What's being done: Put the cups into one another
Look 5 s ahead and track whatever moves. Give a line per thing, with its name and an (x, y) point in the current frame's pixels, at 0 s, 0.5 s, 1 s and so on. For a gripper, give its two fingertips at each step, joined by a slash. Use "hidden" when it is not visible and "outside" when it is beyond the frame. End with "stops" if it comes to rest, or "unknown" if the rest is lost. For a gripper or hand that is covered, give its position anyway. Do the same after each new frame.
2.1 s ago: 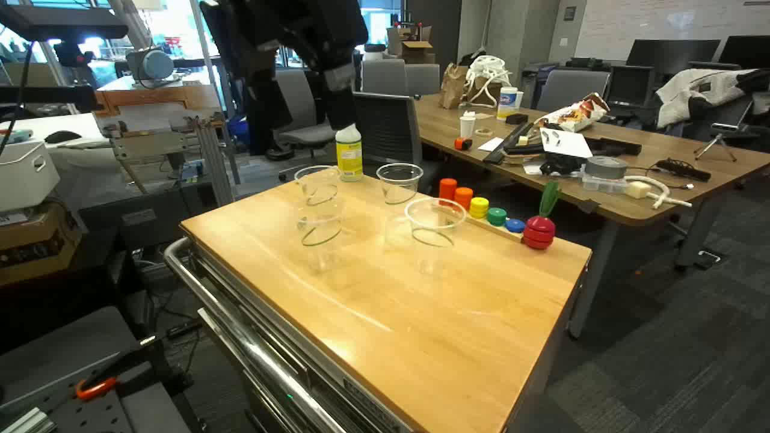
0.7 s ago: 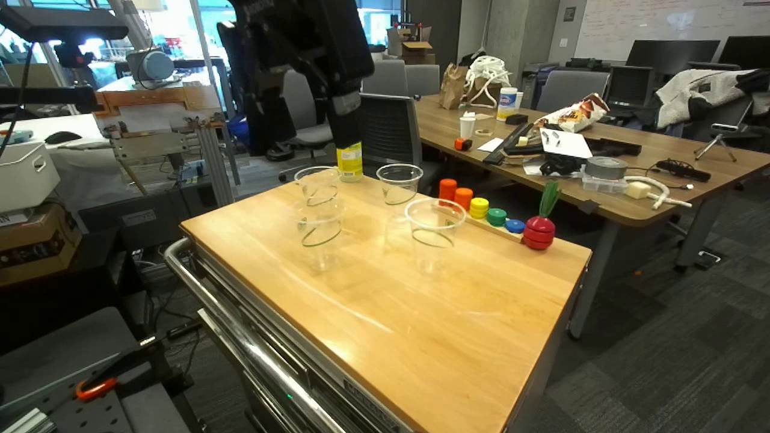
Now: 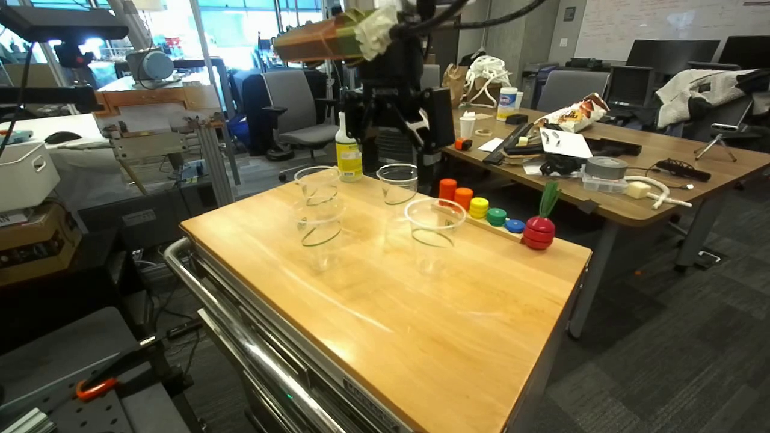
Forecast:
clear plastic cup with green stripe: (433, 238) (433, 238) (433, 238) (434, 238) (437, 237) (434, 231) (397, 179) (333, 137) (295, 149) (294, 168) (300, 174)
gripper: (424, 184)/(373, 173) (465, 202)/(419, 190) (483, 236)/(439, 216) (467, 242)/(444, 225) (462, 238)/(458, 236) (457, 234)/(454, 231) (432, 160)/(429, 158) (346, 99)/(343, 97) (308, 140)/(305, 138) (314, 159)/(312, 157) (321, 160)/(318, 158)

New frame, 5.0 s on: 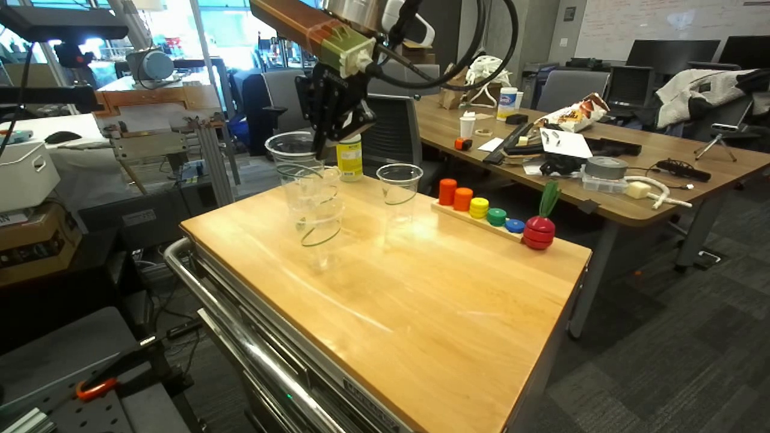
clear plastic cup with green stripe: (300, 174) (304, 177) (314, 211) (322, 234) (322, 234) (322, 235) (322, 236) (326, 236) (340, 195) (377, 104) (386, 115)
clear plastic cup with green stripe: (320, 235) (320, 235) (321, 237) (322, 239) (322, 239) (322, 240) (322, 241) (326, 241) (341, 200) (378, 109) (387, 120)
gripper: (321, 160)/(318, 158) (325, 162)/(322, 160) (341, 189)/(338, 186) (345, 211)/(322, 195) (363, 220)/(316, 196) (361, 239)/(315, 219) (350, 240)/(328, 229) (341, 239)/(339, 237) (356, 197)/(354, 195) (393, 94)/(391, 93) (420, 115)/(417, 114)

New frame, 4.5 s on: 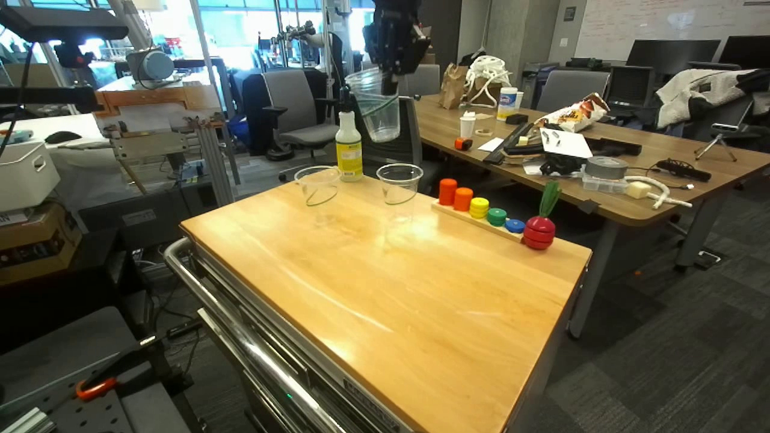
clear plastic cup with green stripe: (377, 103) (385, 115) (394, 126) (402, 136) (402, 144) (398, 152) (399, 175) (399, 187) stops
clear plastic cup with green stripe: (378, 108) (386, 119) (394, 130) (402, 141) (402, 148) (398, 157) (399, 179) (399, 190) stops
gripper: (392, 97)/(390, 96) (419, 113)/(416, 112) (420, 123)/(417, 122) (418, 133)/(416, 132) (419, 143)/(417, 142) (415, 149)/(413, 148) (410, 162)/(403, 158) (427, 165)/(398, 152) (441, 179)/(402, 167) (429, 192)/(406, 184) (417, 192)/(412, 190)

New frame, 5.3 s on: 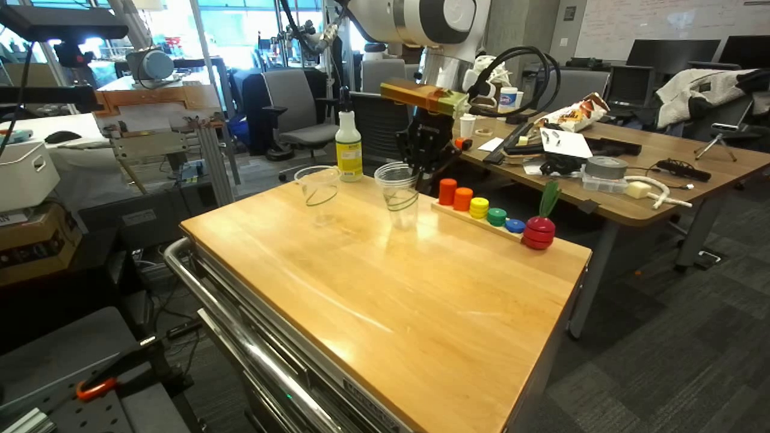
clear plastic cup with green stripe: (398, 192) (376, 159) (346, 129) (321, 115) (321, 126) (320, 144) (311, 155) (312, 169) (324, 185) stops
clear plastic cup with green stripe: (399, 196) (377, 163) (346, 133) (321, 118) (322, 130) (321, 147) (313, 158) (313, 172) (324, 189) stops
clear plastic cup with green stripe: (399, 201) (378, 168) (348, 138) (322, 123) (322, 135) (321, 152) (313, 163) (314, 177) (325, 193) stops
gripper: (419, 191)/(415, 190) (413, 163)/(408, 162) (370, 114)/(365, 113) (336, 102)/(332, 100) (342, 123)/(338, 121) (341, 137)/(337, 135) (333, 150)/(329, 149) (332, 168)/(328, 166) (343, 166)/(328, 160) (376, 148)/(338, 139) (408, 80)/(365, 76)

